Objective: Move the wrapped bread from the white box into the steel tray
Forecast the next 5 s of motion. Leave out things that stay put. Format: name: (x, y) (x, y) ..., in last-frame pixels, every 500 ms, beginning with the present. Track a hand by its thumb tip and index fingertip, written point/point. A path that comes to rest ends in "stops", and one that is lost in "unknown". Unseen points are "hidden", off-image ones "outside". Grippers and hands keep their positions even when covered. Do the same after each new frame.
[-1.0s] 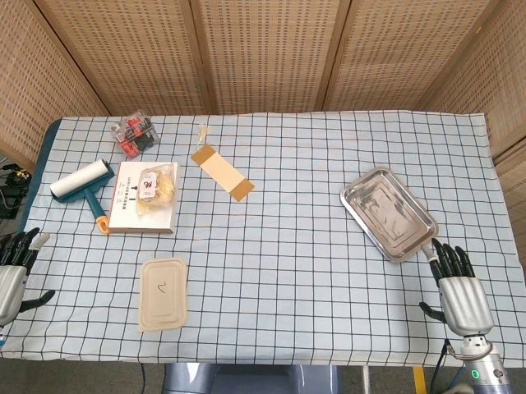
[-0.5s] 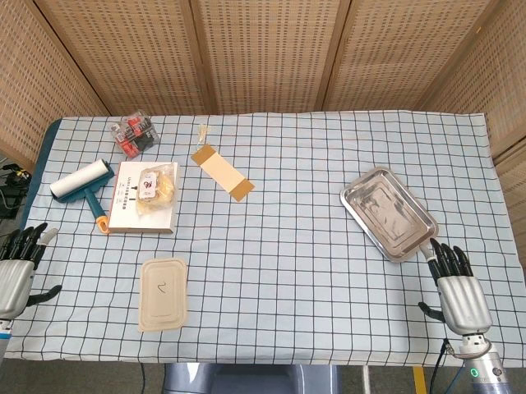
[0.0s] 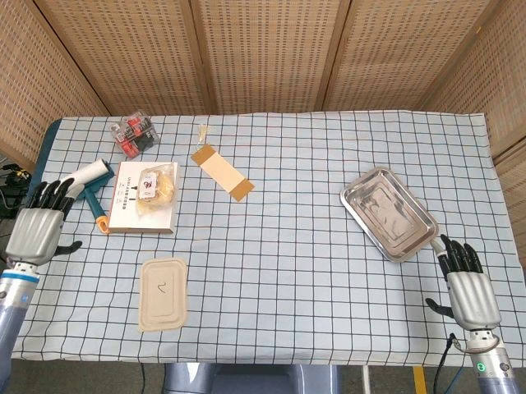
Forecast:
wrapped bread: (156, 188) (156, 188) (156, 188) (157, 186) (177, 186) (242, 207) (272, 236) stops
left robot hand: (81, 243)/(83, 185) (112, 218)/(114, 168) (136, 209)/(141, 163) (148, 204)/(155, 162) (167, 204)/(177, 164) (228, 223)/(245, 184) (256, 229)/(278, 181) (175, 218)/(185, 165) (74, 271)/(67, 213) (60, 273)/(46, 214) (55, 271)/(36, 213)
right robot hand: (427, 300)/(432, 240) (435, 295)/(445, 236) (438, 293)/(448, 235) (437, 293)/(445, 235) (437, 292)/(446, 234) (441, 290)/(452, 231) (445, 291)/(458, 233) (436, 294)/(444, 236) (414, 294)/(418, 236) (336, 282)/(324, 228) (277, 268)/(259, 218)

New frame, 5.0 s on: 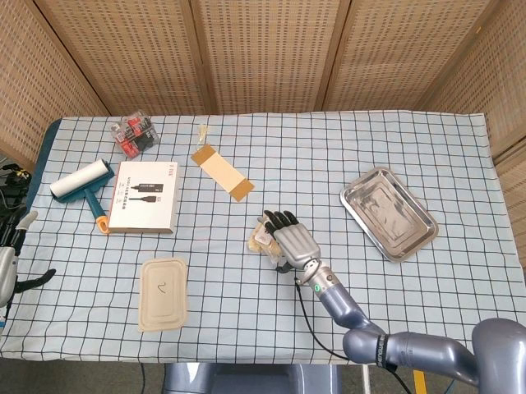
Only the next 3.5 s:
wrapped bread: (272, 236) (270, 236) (275, 235) (357, 198) (381, 205) (386, 215) (390, 218) (391, 218)
left robot hand: (55, 271)/(36, 213) (60, 270)/(44, 213) (58, 268)/(40, 210) (66, 270)/(53, 213) (69, 271)/(56, 213) (67, 271)/(53, 213) (65, 276)/(51, 218) (64, 284)/(52, 227)
right robot hand: (277, 268)/(259, 218) (278, 261)/(264, 219) (284, 250)/(271, 215) (364, 215)/(364, 179) (387, 219)/(392, 180) (394, 222)/(403, 173) (409, 240)/(418, 184) (422, 270)/(430, 213)

